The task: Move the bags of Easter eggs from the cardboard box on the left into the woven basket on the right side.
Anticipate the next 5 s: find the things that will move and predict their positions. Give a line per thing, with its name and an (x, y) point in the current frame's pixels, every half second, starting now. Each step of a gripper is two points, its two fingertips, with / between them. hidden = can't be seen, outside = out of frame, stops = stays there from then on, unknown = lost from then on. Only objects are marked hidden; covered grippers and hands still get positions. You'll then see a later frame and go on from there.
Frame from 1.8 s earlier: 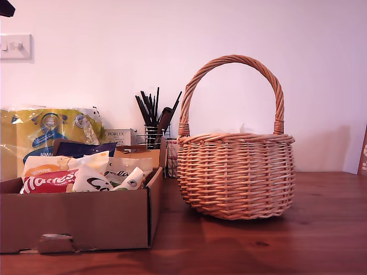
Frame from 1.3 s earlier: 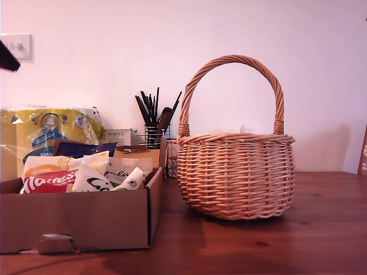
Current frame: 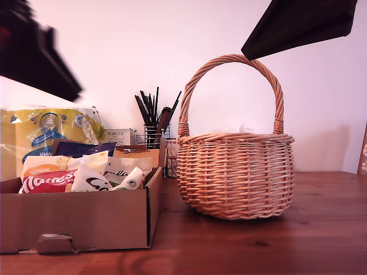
white and green Galaxy egg bag: (106, 194) (106, 194) (108, 197) (109, 199) (109, 200) (98, 193) (95, 162) (103, 161) (108, 173) (109, 174) (109, 167)
left gripper: (75, 101)/(82, 90) (112, 164)/(118, 145) (115, 198)/(122, 184) (118, 201)/(125, 189) (121, 202)/(127, 193) (119, 195)/(122, 190) (114, 162)/(117, 158) (111, 132)/(114, 128) (112, 153)/(117, 149) (117, 189)/(122, 183) (116, 179)/(121, 174)
right gripper: (249, 60)/(241, 50) (252, 64)/(244, 54) (253, 65)/(245, 55) (254, 65)/(246, 55) (254, 65)/(246, 56) (254, 65)/(246, 56) (255, 67)/(247, 57) stops

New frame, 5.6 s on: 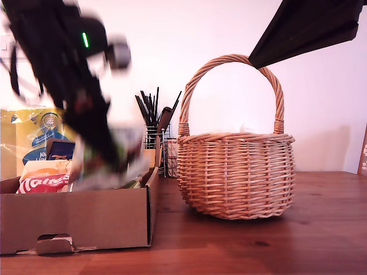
white and green Galaxy egg bag: (108, 159) (168, 84) (228, 80) (243, 115) (242, 133) (241, 151) (241, 162) stops
red and white Maltesers bag: (60, 185) (62, 183) (62, 183) (62, 183) (62, 183) (62, 183) (62, 183) (62, 183) (63, 185) (64, 191) (54, 193)
left gripper: (116, 167)/(120, 163) (169, 85)/(172, 81) (235, 85)/(239, 80) (237, 116)/(240, 111) (199, 99)/(203, 95) (161, 82)/(165, 79) (109, 99)/(113, 96) (65, 155)/(68, 144) (62, 191)/(68, 171) (63, 202)/(73, 185) (63, 202)/(69, 193)
right gripper: (256, 69)/(249, 59) (266, 79)/(260, 71) (292, 64)/(284, 56) (301, 56)/(294, 48) (285, 41)/(279, 32) (269, 25)/(264, 17) (239, 31)/(235, 23) (209, 55)/(204, 45) stops

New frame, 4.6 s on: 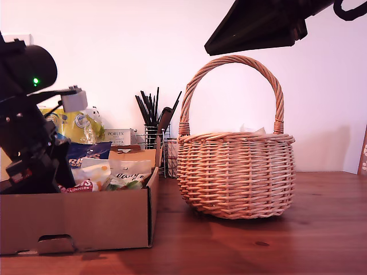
red and white Maltesers bag: (64, 192) (52, 194) (68, 158) (85, 123) (102, 87) (198, 85) (241, 92) (235, 108) (228, 120) hidden hidden
left gripper: (64, 203)/(74, 186) (63, 202)/(68, 194) (79, 161)/(84, 155) (96, 121)/(100, 116) (112, 81)/(115, 77) (202, 79)/(205, 75) (242, 86)/(245, 82) (238, 104)/(241, 99) (227, 108)/(230, 104) (218, 89)/(221, 85) (166, 86)/(169, 83)
right gripper: (210, 56)/(205, 46) (210, 56)/(205, 46) (213, 58)/(208, 49) (217, 60)/(212, 52) (220, 62)/(216, 54) (278, 48)/(272, 40) (304, 45)/(297, 36) (305, 46)/(298, 37) (303, 43)/(297, 35) (300, 39)/(294, 31) (249, 39)/(244, 29)

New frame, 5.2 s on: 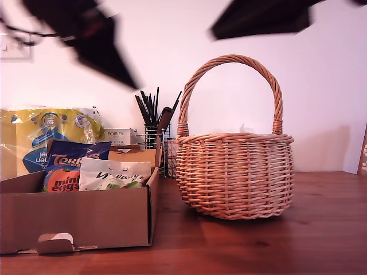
white and green Galaxy egg bag: (114, 185) (114, 185) (114, 185) (114, 188) (114, 202) (114, 205) (90, 205) (107, 163) (161, 95) (218, 84) (232, 106)
blue Terry's mini eggs bag: (76, 171) (76, 171) (76, 171) (76, 171) (76, 171) (76, 171) (66, 170) (59, 170) stops
cardboard box: (77, 203) (77, 203) (77, 203) (78, 203) (79, 203) (79, 203) (69, 203) (63, 202) stops
left gripper: (134, 89)/(138, 87) (97, 111)/(101, 107) (119, 152)/(123, 147) (130, 180)/(134, 174) (129, 208)/(136, 197) (131, 210)/(135, 202) (112, 208)/(116, 203) (129, 160)/(133, 155) (179, 83)/(183, 78) (239, 78)/(243, 74) (257, 103)/(261, 97)
right gripper: (216, 40)/(210, 29) (207, 57)/(201, 47) (208, 58)/(202, 49) (209, 62)/(204, 53) (212, 64)/(206, 55) (212, 64)/(206, 55) (212, 64)/(206, 55) (234, 67)/(228, 58) (271, 71)/(265, 62) (299, 64)/(293, 56) (305, 62)/(298, 55)

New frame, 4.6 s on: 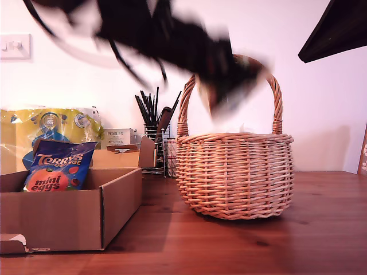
white and green Galaxy egg bag: (229, 82) (232, 112) (234, 134) (234, 129) stops
left gripper: (251, 77)/(255, 73) (258, 109)/(262, 103) (265, 134)/(269, 127) (261, 114)/(265, 107) (192, 76)/(195, 73) (99, 98)/(103, 95) (58, 125)/(61, 122) (61, 126)/(64, 123) (68, 124)/(74, 121) (77, 126)/(86, 123) (75, 147)/(84, 143)
right gripper: (304, 62)/(298, 54) (305, 62)/(299, 55) (305, 63)/(299, 55) (303, 61)/(297, 53) (268, 63)/(263, 55) (223, 72)/(217, 62) (207, 74)/(201, 65) (207, 74)/(201, 65) (207, 74)/(201, 64) (204, 72)/(198, 62) (204, 71)/(198, 61)

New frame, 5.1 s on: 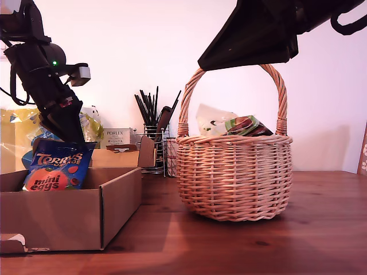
blue Terry's mini eggs bag: (58, 170) (53, 174) (61, 180) (67, 184) (70, 184) (70, 184) (69, 184) (69, 184) (68, 184) (70, 186) (70, 189)
left gripper: (75, 149)/(84, 145) (70, 151)/(75, 149) (76, 152)/(84, 147) (85, 141)/(92, 136) (100, 59)/(104, 56) (82, 78)/(87, 74) (77, 115)/(80, 105) (73, 153)/(73, 136) (69, 191)/(67, 168) (61, 212)/(70, 197) (64, 210)/(71, 200)
right gripper: (204, 70)/(198, 61) (201, 68)/(195, 58) (200, 66)/(194, 56) (199, 65)/(193, 55) (211, 67)/(206, 59) (224, 69)/(220, 61) (218, 68)/(213, 59) (209, 66)/(204, 57) (200, 64)/(195, 54) stops

